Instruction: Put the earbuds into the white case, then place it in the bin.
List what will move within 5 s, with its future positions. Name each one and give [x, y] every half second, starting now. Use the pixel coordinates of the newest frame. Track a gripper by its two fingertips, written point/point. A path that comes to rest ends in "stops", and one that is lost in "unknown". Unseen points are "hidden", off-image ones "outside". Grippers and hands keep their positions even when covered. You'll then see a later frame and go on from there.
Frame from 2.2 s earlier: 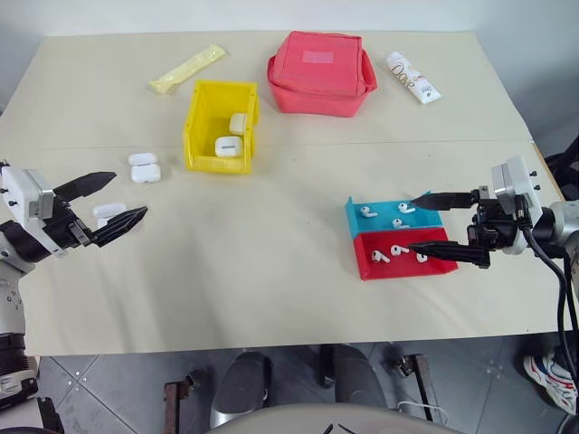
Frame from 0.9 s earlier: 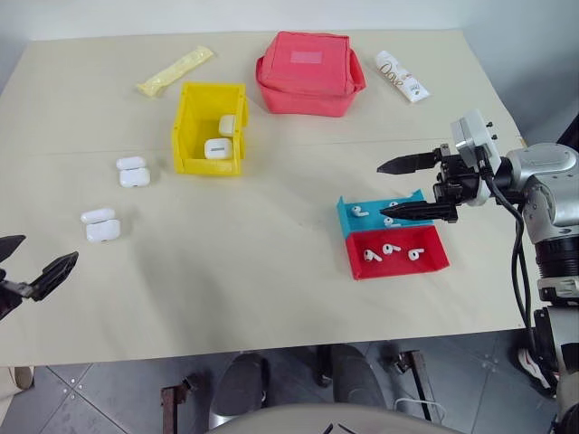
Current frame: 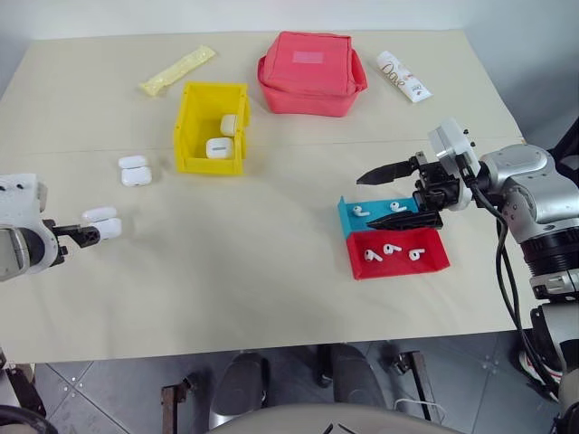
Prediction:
white earbud case: [102, 223] [101, 223] [99, 223] [104, 221] [110, 219] [103, 219] [101, 215] [100, 211] stops
left gripper: [72, 233]/[99, 236] [88, 231]/[114, 237] [96, 227]/[120, 237] [100, 229]/[127, 238] [106, 230]/[136, 237] [96, 232]/[124, 242] [87, 221]/[112, 229] [78, 210]/[100, 217] [89, 203]/[113, 213] [92, 204]/[118, 214] [93, 205]/[121, 213]
right gripper: [356, 182]/[365, 224] [357, 185]/[366, 227] [359, 187]/[367, 229] [359, 187]/[367, 228] [358, 186]/[367, 228] [359, 188]/[368, 229] [361, 187]/[369, 228] [363, 186]/[370, 227] [362, 186]/[369, 227] [366, 187]/[373, 229] [369, 188]/[375, 231]

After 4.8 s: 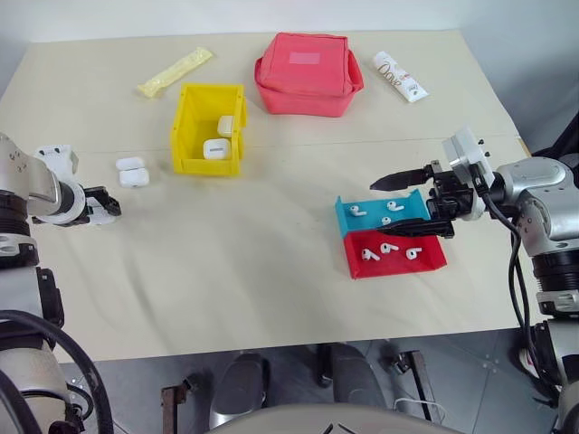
white earbud case: [100, 210] [102, 209] [103, 209] [121, 199] [178, 157] [241, 137] [289, 178] [316, 220] [335, 237] [343, 245] [334, 241]
white earbud: [388, 248] [390, 248] [390, 248] [391, 248] [395, 250] [397, 250] [399, 251] stops
white earbud: [356, 212] [359, 212] [359, 212] [360, 212] [364, 212] [367, 213] [369, 213] stops
left gripper: [93, 204]/[120, 213] [94, 205]/[123, 213] [94, 207]/[124, 213] [112, 199]/[142, 205] [171, 155]/[201, 172] [235, 126]/[262, 161] [285, 163]/[305, 203] [314, 204]/[329, 244] [332, 219]/[348, 260] [340, 226]/[356, 269] [331, 223]/[346, 264]
right gripper: [369, 187]/[375, 230] [369, 189]/[375, 232] [369, 192]/[377, 234] [377, 191]/[384, 234] [395, 190]/[394, 234] [412, 195]/[397, 235] [428, 211]/[398, 240] [441, 251]/[416, 286] [445, 257]/[428, 290] [432, 249]/[425, 274] [405, 241]/[400, 265]

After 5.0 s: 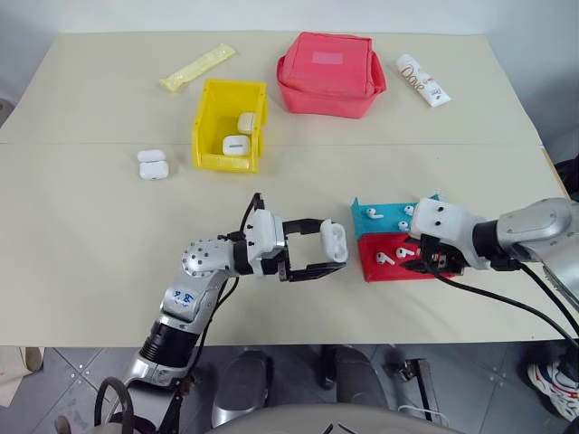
white earbud case: [334, 241] [328, 242] [328, 244] [329, 245] [333, 239] [335, 233] [336, 228] [344, 231] [346, 228] [332, 212] [319, 204]
white earbud: [404, 252] [404, 254] [401, 249] [396, 243] [380, 224] [356, 215] [336, 208] [347, 212] [353, 217] [339, 203] [326, 195]
left gripper: [331, 223]/[346, 264] [326, 224]/[342, 265] [325, 226]/[342, 266] [326, 227]/[342, 267] [331, 220]/[347, 262] [332, 214]/[349, 258] [333, 211]/[349, 253] [341, 212]/[357, 257] [344, 211]/[360, 255] [330, 195]/[347, 238] [317, 189]/[335, 228]
right gripper: [405, 241]/[400, 265] [399, 246]/[394, 269] [396, 241]/[392, 260] [393, 235]/[389, 248] [375, 216]/[372, 229] [353, 207]/[348, 220] [334, 199]/[328, 212] [346, 203]/[339, 216] [352, 208]/[346, 222] [355, 196]/[339, 246] [428, 224]/[404, 268]

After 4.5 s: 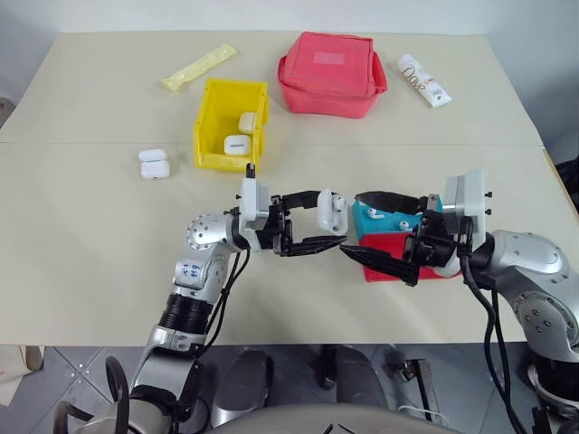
white earbud case: [332, 212] [319, 204] [307, 196] [300, 195] [293, 200] [293, 202] [295, 202] [295, 202] [296, 202] [297, 203] [319, 206]
white earbud: [339, 203] [326, 195] [312, 188] [304, 186] [296, 191] [296, 193] [297, 192] [298, 192] [299, 193] [300, 194] [325, 196]
white earbud: [375, 214] [376, 215] [378, 215] [377, 215] [373, 213] [369, 212] hidden hidden hidden [360, 185] [359, 152]
left gripper: [330, 195]/[347, 238] [317, 189]/[335, 228] [303, 184]/[322, 218] [296, 181]/[316, 215] [289, 187]/[310, 220] [289, 191]/[311, 222] [290, 189]/[313, 221] [290, 189]/[313, 221] [292, 190]/[314, 222] [294, 191]/[315, 224] [317, 191]/[335, 229]
right gripper: [355, 196]/[339, 246] [428, 224]/[404, 268] [501, 251]/[469, 289] [433, 202]/[413, 241] [397, 194]/[386, 217] [378, 192]/[370, 210] [368, 199]/[359, 216] [366, 205]/[360, 216] [364, 198]/[358, 207] [360, 184]/[354, 193] [362, 146]/[350, 160]

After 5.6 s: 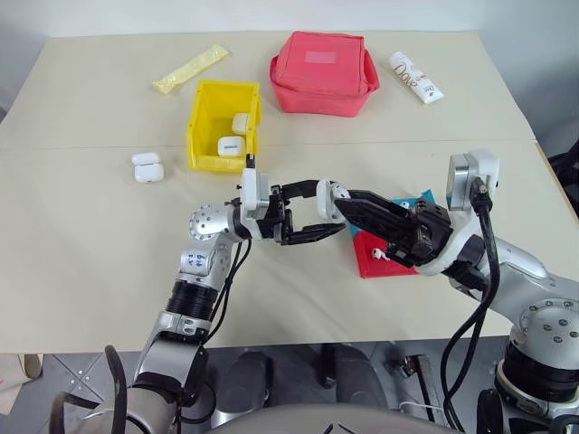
white earbud case: [332, 202] [330, 204] [329, 212] [331, 213] [332, 213] [330, 215] [327, 217] [326, 218] [325, 219] [324, 217] [324, 213]
white earbud: [337, 192] [336, 193] [336, 202] [337, 204] [338, 204] [335, 207] [332, 210] [331, 211] [331, 211] [330, 209] [330, 206]
white earbud: [342, 195] [340, 205] [337, 212] [336, 217] [338, 218] [337, 222] [333, 224] stops
left gripper: [328, 185]/[346, 225] [326, 188]/[345, 229] [326, 197]/[343, 237] [328, 199]/[343, 238] [329, 199]/[344, 238] [327, 202]/[341, 239] [324, 204]/[338, 242] [323, 205]/[337, 242] [322, 206]/[337, 243] [322, 204]/[334, 242] [321, 200]/[332, 238]
right gripper: [346, 191]/[334, 201] [344, 200]/[332, 211] [341, 207]/[330, 219] [340, 212]/[329, 225] [341, 213]/[331, 226] [340, 217]/[330, 230] [335, 218]/[326, 232] [333, 219]/[324, 233] [332, 219]/[324, 234] [329, 215]/[324, 236] [343, 207]/[332, 236]

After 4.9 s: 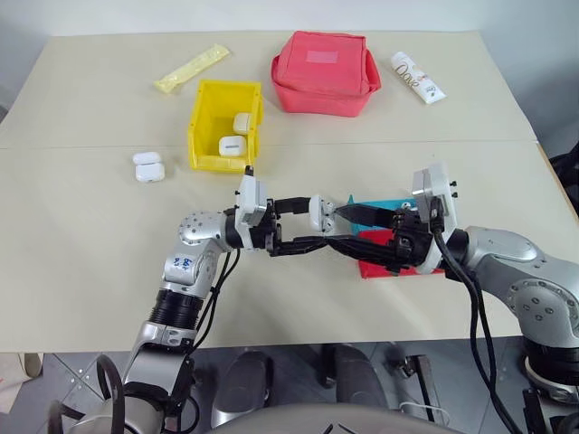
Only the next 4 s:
white earbud case: [322, 215] [330, 205] [332, 210] [329, 208] [317, 183] [275, 143] [221, 117] [226, 132] [228, 133]
white earbud: [328, 208] [336, 197] [341, 203] hidden hidden hidden hidden hidden hidden
white earbud: [327, 223] [335, 214] [339, 218] hidden hidden hidden hidden hidden hidden
left gripper: [319, 203]/[330, 241] [329, 188]/[341, 230] [333, 191]/[338, 231] [329, 189]/[334, 227] [315, 165]/[325, 202] [267, 130]/[287, 159] [211, 92]/[239, 120] [205, 119]/[230, 159] [188, 177]/[205, 219]
right gripper: [333, 210]/[324, 239] [382, 194]/[363, 223] [337, 175]/[335, 180] [345, 204]/[343, 210] [398, 196]/[393, 208] [423, 193]/[407, 232] [422, 194]/[404, 232] [427, 213]/[414, 254] [435, 244]/[430, 289]

